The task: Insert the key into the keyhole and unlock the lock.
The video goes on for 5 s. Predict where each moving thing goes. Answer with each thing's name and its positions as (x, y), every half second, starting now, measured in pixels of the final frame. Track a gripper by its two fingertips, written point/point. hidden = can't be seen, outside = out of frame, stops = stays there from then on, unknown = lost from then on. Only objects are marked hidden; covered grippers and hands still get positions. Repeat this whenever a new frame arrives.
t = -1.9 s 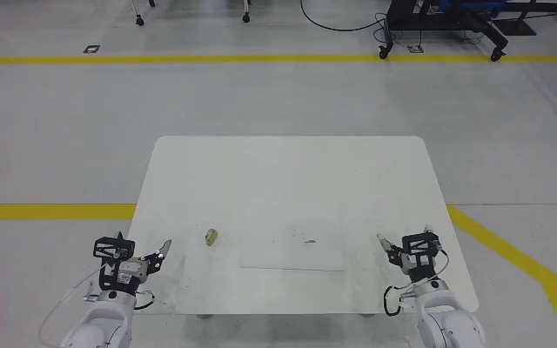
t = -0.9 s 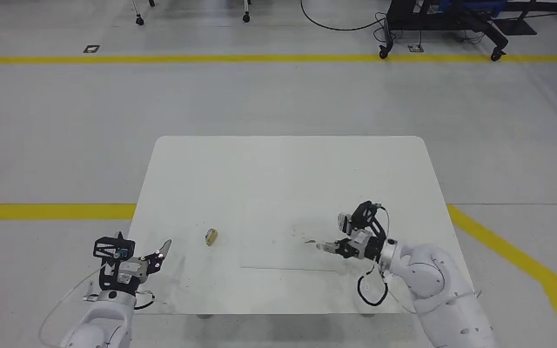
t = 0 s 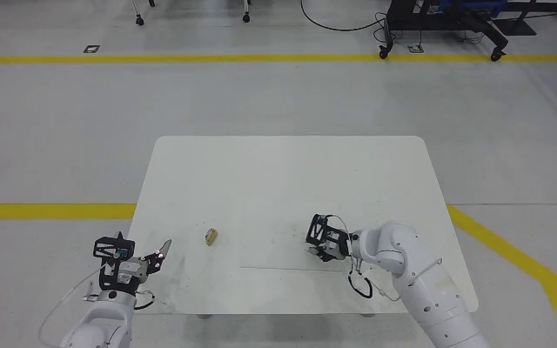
small silver key: hidden hidden (360, 205) (345, 211) (326, 218) (307, 225) (287, 235) (275, 244) (270, 250) stops
robot's left gripper: (116, 235)/(173, 242) (116, 235)/(173, 242) (116, 235)/(173, 242) (133, 236)/(185, 244) (171, 217)/(207, 230) (185, 221)/(212, 232) (238, 245)/(210, 234) (256, 251)/(252, 253) (263, 252)/(266, 254) stops
robot's right gripper: (305, 253)/(310, 237) (311, 232)/(311, 232) (353, 203)/(353, 203) (370, 205)/(370, 205) (317, 219)/(317, 219) (311, 223)/(311, 223) (291, 233)/(291, 233) (279, 237)/(279, 237) (273, 246)/(272, 246) (272, 249)/(272, 249) (269, 252)/(269, 252)

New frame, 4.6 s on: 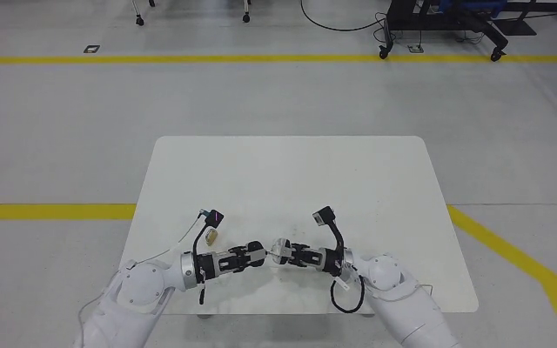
small silver key: (271, 253) (269, 254) (269, 255) (269, 256) (305, 233) (351, 204) stops
robot's left gripper: (265, 251)/(268, 252) (267, 252)/(268, 252) (267, 251)/(267, 251) (267, 251)/(267, 251) (254, 245)/(262, 246) (192, 211)/(216, 225) (189, 229)/(227, 256) (202, 219)/(231, 246) (208, 223)/(223, 237) (214, 229)/(219, 234) (211, 222)/(211, 222)
robot's right gripper: (272, 250)/(272, 250) (269, 252)/(269, 252) (271, 251)/(270, 251) (269, 257)/(269, 257) (299, 236)/(299, 236) (353, 206)/(353, 206) stops

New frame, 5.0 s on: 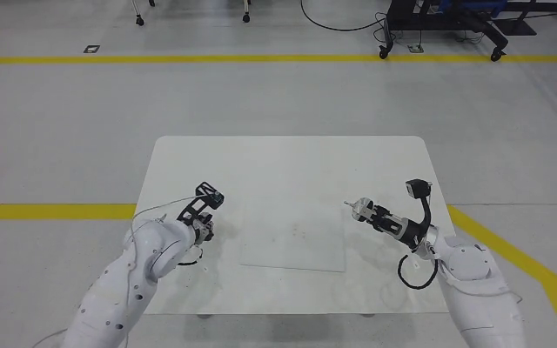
small silver key: (351, 204) (351, 204) (351, 204) (313, 217) (283, 223) (282, 209) (294, 196) (328, 184) (331, 188) stops
brass padlock: hidden (259, 214) (264, 216) (279, 198) (291, 185) (295, 188) (297, 186) (296, 191) (288, 188) stops
robot's left gripper: (211, 222)/(211, 222) (258, 206)/(258, 206) (262, 208)/(263, 208) (282, 185)/(282, 185) (288, 180)/(288, 179) (293, 183)/(293, 182) (295, 185)/(295, 185) (292, 189)/(292, 189) (281, 184)/(281, 184) stops
robot's right gripper: (353, 206)/(353, 206) (353, 206)/(353, 206) (353, 205)/(353, 205) (297, 223)/(297, 223) (284, 225)/(284, 225) (284, 210)/(284, 210) (295, 196)/(295, 196) (338, 182)/(338, 182) (334, 192)/(334, 191) stops

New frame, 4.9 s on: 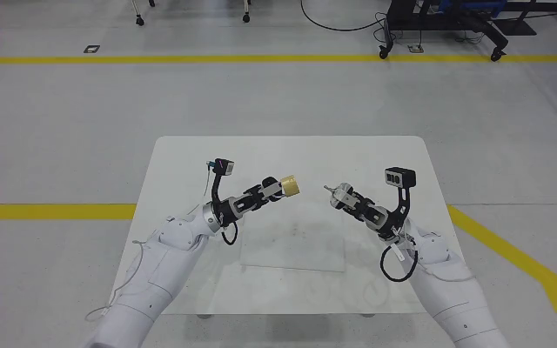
small silver key: (330, 190) (330, 190) (316, 198) (307, 202) (306, 196) (313, 185) (326, 171) (323, 168) (324, 170) (315, 181) (310, 180)
brass padlock: (286, 187) (286, 187) (293, 193) (296, 198) (297, 198) (294, 197) (287, 195) (289, 199) (291, 197) stops
robot's left gripper: (281, 184)/(281, 184) (282, 185)/(281, 185) (288, 189)/(288, 188) (292, 195)/(291, 195) (294, 199)/(294, 198) (284, 192)/(284, 192) (277, 196)/(277, 197) (281, 199)/(281, 200) (288, 195)/(288, 195) stops
robot's right gripper: (334, 192)/(334, 191) (334, 192)/(334, 192) (318, 202)/(318, 202) (310, 202)/(309, 202) (309, 196)/(308, 196) (323, 185)/(323, 185) (333, 173)/(333, 173) (327, 170)/(327, 170) (335, 167)/(334, 167) (318, 185)/(317, 185) (306, 193)/(305, 193)

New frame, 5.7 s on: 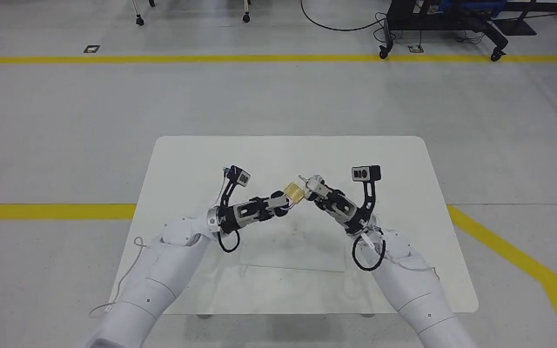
small silver key: (304, 179) (305, 179) (306, 179) (306, 179) (304, 181) (301, 184) (303, 183) (303, 184) (294, 190) (291, 192) (287, 204)
brass padlock: (292, 195) (294, 200) (296, 204) (297, 207) (294, 207) (292, 207) (291, 206) (289, 204) (286, 206) (282, 208) (274, 205)
robot's left gripper: (289, 199)/(289, 199) (290, 200)/(290, 200) (293, 210)/(293, 211) (294, 209)/(294, 210) (288, 207)/(289, 208) (288, 210)/(288, 210) (288, 208)/(289, 209) (287, 206)/(288, 206) (284, 204)/(284, 205) (287, 207)/(287, 208) (283, 202)/(283, 202)
robot's right gripper: (307, 181)/(307, 181) (331, 168)/(330, 168) (312, 177)/(311, 177) (308, 184)/(307, 184) (315, 178)/(314, 178) (303, 186)/(302, 186) (302, 189)/(302, 189) (307, 185)/(307, 185) (298, 191)/(298, 192) (294, 194)/(294, 194) (291, 205)/(291, 205)

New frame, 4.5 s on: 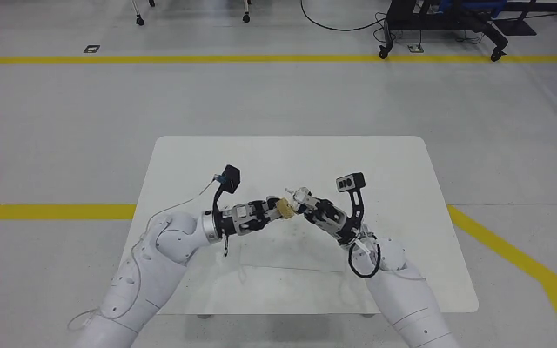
small silver key: (291, 192) (287, 204) (308, 191) (319, 185) (317, 191) (317, 193) (316, 198) (309, 206) (302, 213) (297, 220) (294, 224)
brass padlock: (282, 208) (274, 205) (265, 209) (266, 213) (278, 217) (272, 203) (264, 188) (270, 197) (276, 205) (280, 210) (282, 212)
robot's left gripper: (287, 207)/(287, 208) (283, 202)/(283, 202) (265, 188)/(266, 189) (270, 200)/(270, 200) (283, 205)/(283, 206) (280, 194)/(280, 194) (276, 181)/(276, 181) (277, 180)/(277, 180) (285, 201)/(285, 200) (288, 205)/(288, 205) (289, 207)/(289, 206)
robot's right gripper: (294, 194)/(294, 194) (291, 205)/(291, 205) (323, 186)/(323, 186) (324, 185)/(324, 185) (319, 195)/(319, 194) (320, 194)/(320, 194) (315, 198)/(316, 197) (313, 196)/(313, 196) (302, 216)/(303, 215) (296, 224)/(296, 223) (296, 223)/(296, 223)

